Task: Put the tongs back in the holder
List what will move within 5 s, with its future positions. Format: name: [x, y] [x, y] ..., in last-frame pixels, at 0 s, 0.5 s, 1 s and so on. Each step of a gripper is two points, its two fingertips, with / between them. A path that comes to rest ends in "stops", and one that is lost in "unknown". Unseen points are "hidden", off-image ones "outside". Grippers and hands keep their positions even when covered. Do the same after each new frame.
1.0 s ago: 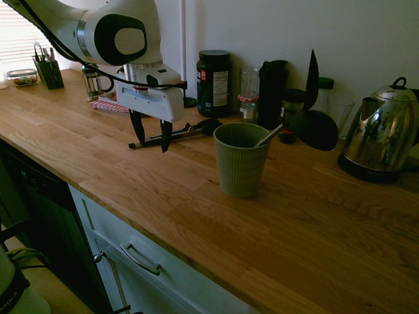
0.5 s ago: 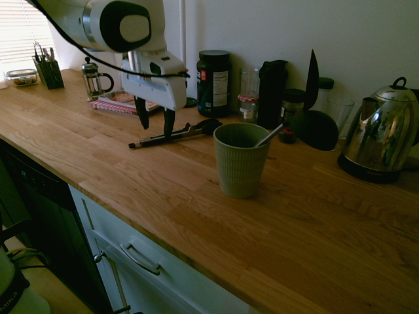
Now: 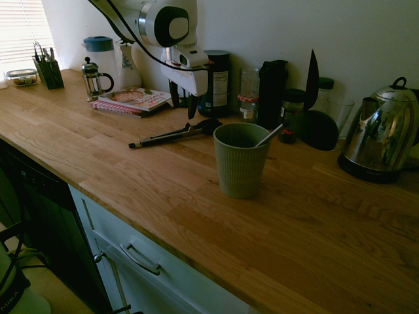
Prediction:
black and steel tongs: [179, 133] [179, 133] [179, 134] [179, 135] [179, 133] [179, 119] [185, 67] [213, 45] [249, 38] [283, 54] [281, 94]
robot gripper: [175, 109]/[191, 119] [180, 117]/[194, 128] [181, 122]/[192, 131] [182, 127]/[189, 132] [183, 129]/[186, 132] [182, 114]/[185, 117] [183, 64]/[187, 65] [210, 43]/[214, 43] [245, 37]/[250, 36] [275, 57]/[282, 54] [274, 92]/[280, 91]

